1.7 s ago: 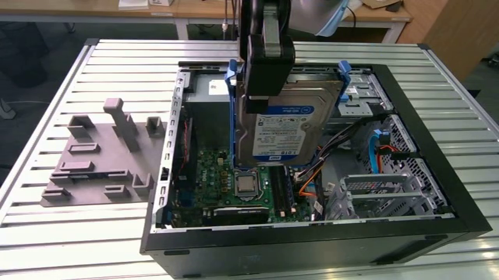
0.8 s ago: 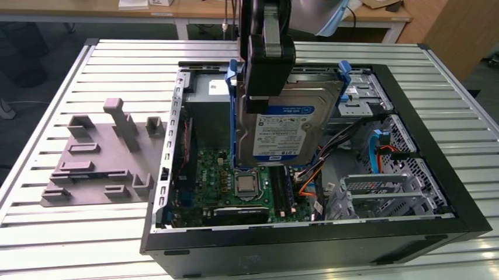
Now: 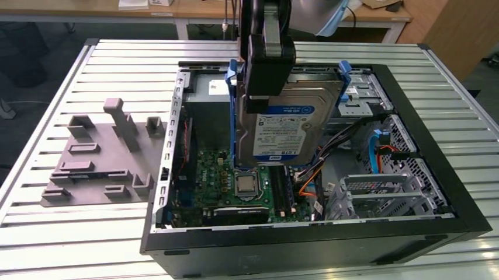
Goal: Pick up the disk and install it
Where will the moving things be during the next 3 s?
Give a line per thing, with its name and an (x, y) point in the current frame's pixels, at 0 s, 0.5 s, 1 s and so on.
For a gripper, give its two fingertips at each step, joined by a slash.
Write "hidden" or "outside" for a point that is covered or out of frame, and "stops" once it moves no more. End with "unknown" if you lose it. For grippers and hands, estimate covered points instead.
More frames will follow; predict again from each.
hard drive in blue caddy: (285, 121) (285, 121) (286, 121) (287, 121) (289, 121) (292, 121) (297, 121)
gripper: (256, 91)/(258, 108) (256, 91)/(258, 108) (256, 91)/(258, 108) (257, 91)/(259, 108) (259, 91)/(262, 108) (263, 91)/(265, 108) (268, 91)/(271, 108)

